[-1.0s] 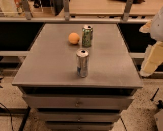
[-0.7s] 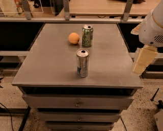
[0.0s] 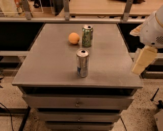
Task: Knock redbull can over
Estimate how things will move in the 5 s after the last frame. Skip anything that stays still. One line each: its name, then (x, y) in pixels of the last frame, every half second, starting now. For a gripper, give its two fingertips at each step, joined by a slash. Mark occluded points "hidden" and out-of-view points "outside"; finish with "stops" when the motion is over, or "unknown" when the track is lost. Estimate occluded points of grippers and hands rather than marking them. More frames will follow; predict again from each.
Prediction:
silver and blue Red Bull can: (83, 63) (83, 63) (83, 63) (83, 63) (83, 63) (83, 63) (83, 63) (83, 63) (83, 63) (84, 62) (87, 61)
robot gripper with cream fingers: (133, 73)/(130, 33) (124, 75)/(122, 39) (115, 77)/(113, 44) (110, 74)/(107, 41) (100, 74)/(99, 41) (91, 75)/(92, 42) (85, 77)/(87, 44) (78, 79)/(82, 46) (73, 79)/(78, 48) (71, 73)/(76, 50) (75, 67)/(78, 52)

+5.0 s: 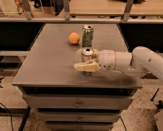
silver and blue Red Bull can: (87, 61) (92, 55) (87, 51) (82, 54) (83, 68) (86, 67) (87, 67) (89, 66) (92, 65) (95, 62) (96, 61)
robot gripper with cream fingers: (75, 67)/(78, 52) (79, 61)/(81, 49) (76, 60)/(78, 49) (73, 67)/(75, 55) (78, 81)/(77, 70) (81, 80)/(80, 69) (83, 80)/(81, 69) (86, 79)/(83, 68) (89, 79)/(86, 68) (93, 76)/(89, 65) (94, 74)/(90, 63)

